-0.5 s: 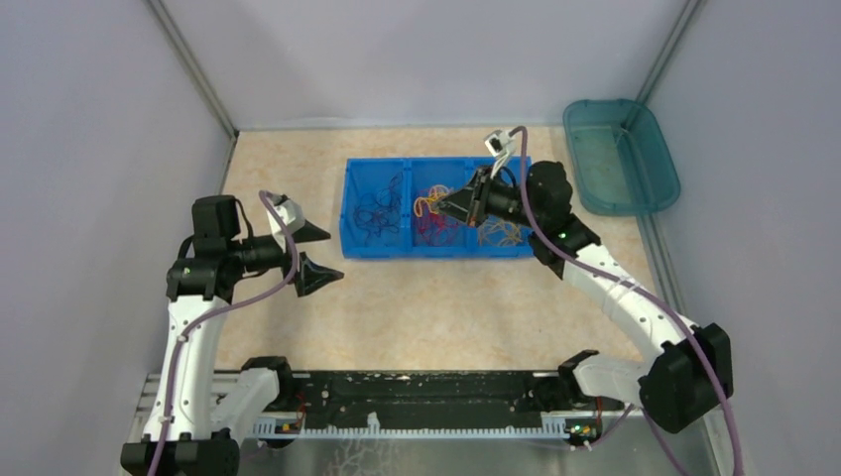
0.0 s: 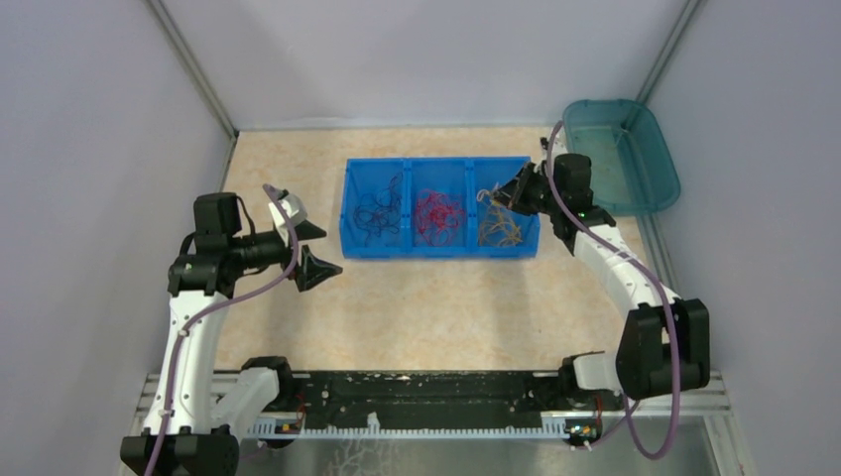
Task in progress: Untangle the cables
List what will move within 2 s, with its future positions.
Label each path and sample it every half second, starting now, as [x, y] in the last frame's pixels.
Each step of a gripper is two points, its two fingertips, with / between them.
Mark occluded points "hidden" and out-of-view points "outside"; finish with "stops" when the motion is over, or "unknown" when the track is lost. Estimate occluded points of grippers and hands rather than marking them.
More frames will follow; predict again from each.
robot's left gripper: [326, 234]/[342, 267] [315, 219]/[338, 245] [294, 238]/[324, 250] [298, 239]/[328, 247] [302, 233]/[334, 242]
robot's right gripper: [491, 195]/[492, 195] [501, 179]/[536, 184] [564, 246]/[601, 263] [578, 235]/[613, 257] [555, 234]/[592, 244]

